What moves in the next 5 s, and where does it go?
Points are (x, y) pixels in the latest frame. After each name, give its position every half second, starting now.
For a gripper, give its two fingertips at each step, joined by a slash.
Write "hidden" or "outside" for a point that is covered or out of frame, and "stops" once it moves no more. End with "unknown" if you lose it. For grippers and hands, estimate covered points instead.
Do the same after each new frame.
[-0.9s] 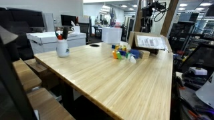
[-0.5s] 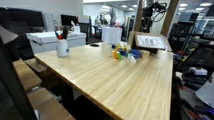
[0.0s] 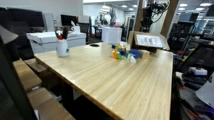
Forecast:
gripper: (146, 32)/(145, 32) (144, 32)/(144, 32) (143, 32)/(143, 32) (142, 32)/(142, 32) (142, 37)/(142, 37) (142, 41)/(142, 41) (141, 30)/(138, 30) (143, 20)/(137, 19) (148, 20)/(142, 19) (151, 22)/(148, 22) (146, 20)/(146, 20)

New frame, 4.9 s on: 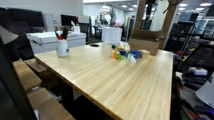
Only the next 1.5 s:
gripper: (147, 20)/(147, 21) (141, 15)/(141, 17) stops

